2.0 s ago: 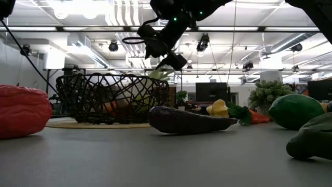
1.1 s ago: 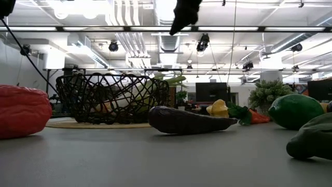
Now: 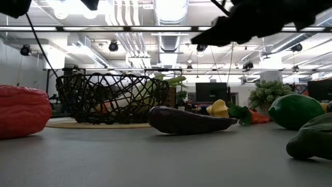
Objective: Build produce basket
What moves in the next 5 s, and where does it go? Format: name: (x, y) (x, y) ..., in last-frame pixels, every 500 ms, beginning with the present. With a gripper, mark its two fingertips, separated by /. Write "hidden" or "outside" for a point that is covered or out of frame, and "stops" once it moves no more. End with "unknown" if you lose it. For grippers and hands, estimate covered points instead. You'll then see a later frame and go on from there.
robot's left gripper: outside outside (192, 26)/(206, 14) (205, 61)/(219, 57) (212, 71)/(227, 68) (211, 82)/(225, 82) (213, 93)/(228, 93) (210, 94)/(224, 95) (209, 96)/(223, 97) (208, 98)/(221, 100) (210, 99)/(219, 100)
robot's right gripper: (200, 36)/(193, 40) (233, 11)/(224, 17) (244, 11)/(236, 17) outside outside outside outside outside outside outside outside

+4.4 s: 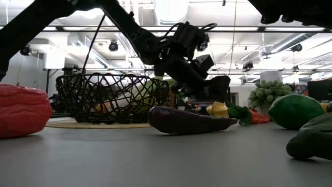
yellow pattypan squash: (218, 110) (219, 110) (219, 111) (219, 110) (220, 110) (224, 96) (210, 66) (162, 53) (95, 67) (84, 87) (87, 98)
robot's left gripper: (208, 98)/(222, 99) (209, 99)/(219, 100) (210, 100)/(219, 101) (211, 103)/(220, 104) (213, 103)/(217, 103) (218, 91)/(219, 91) (214, 39)/(214, 39) (150, 45)/(150, 45) (96, 57)/(96, 57) (87, 80)/(87, 80) (91, 92)/(91, 92)

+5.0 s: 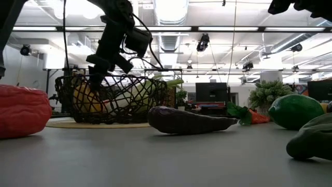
robot's left gripper: (91, 92)/(91, 92) (93, 92)/(92, 92) (96, 83)/(95, 83) (124, 55)/(124, 54) (165, 9)/(166, 5) (161, 7)/(161, 4) (142, 3)/outside (133, 2)/outside (131, 4)/(129, 0) outside outside
robot's right gripper: outside outside outside outside outside (258, 3)/(245, 10) (219, 1)/(208, 13) (208, 35)/(199, 48) (210, 70)/(202, 79) (209, 122)/(200, 118) (203, 123)/(200, 121)

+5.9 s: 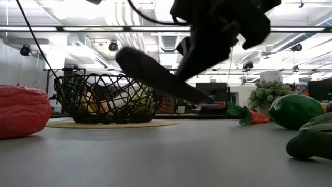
dark purple eggplant: (160, 76) (155, 44) (151, 13) (150, 8) (150, 11) (147, 15) (142, 19) (137, 23) (114, 50) (97, 72) (92, 78)
robot's left gripper: outside outside outside outside outside outside outside outside (111, 34)/(116, 33) (95, 62)/(101, 61) (92, 66)/(98, 64)
robot's right gripper: (174, 81)/(173, 82) (147, 21)/(147, 22) outside outside outside/(152, 1) (151, 6)/(152, 10) outside/(154, 15) (166, 7)/(171, 21) (175, 16)/(180, 28) (173, 27)/(178, 38) (173, 27)/(178, 38)

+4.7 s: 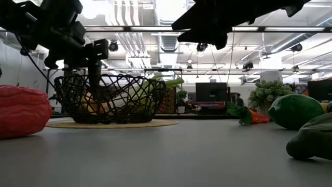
dark purple eggplant: (94, 75) (91, 79) (78, 89) (74, 93) (72, 95) stops
robot's left gripper: (93, 65)/(99, 64) (91, 66)/(99, 64) (89, 66)/(100, 63) (100, 55)/(109, 53) (124, 33)/(125, 23) stops
robot's right gripper: (173, 27)/(178, 38) (173, 27)/(178, 38) (173, 27)/(178, 38) (173, 29)/(178, 40) (174, 31)/(180, 43) (185, 57)/(193, 64) (222, 90)/(232, 89) (234, 101)/(242, 99) (238, 104)/(246, 102) (243, 113)/(251, 109) (245, 110)/(245, 110)

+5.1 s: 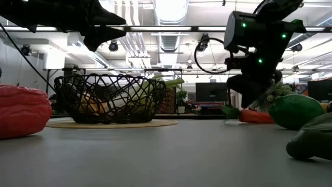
orange carrot with green leaves: (248, 116) (248, 116) (248, 116) (247, 115) (235, 101) (202, 65) (171, 44) (161, 59) (157, 72) (155, 78) (155, 79)
robot's left gripper: (125, 33)/(125, 23) (125, 34)/(125, 24) (125, 31)/(125, 22) (125, 31)/(125, 22) (123, 21)/(123, 13) (118, 13)/(117, 5) (115, 9)/(114, 1) stops
robot's right gripper: (242, 108)/(242, 108) (239, 91)/(239, 91) (248, 108)/(249, 104) (247, 122)/(246, 116) (240, 109)/(240, 108) (188, 53)/(191, 56) (166, 25)/(168, 30) (159, 53)/(163, 56) (153, 64)/(160, 67) (149, 68)/(161, 73) (151, 60)/(164, 65)

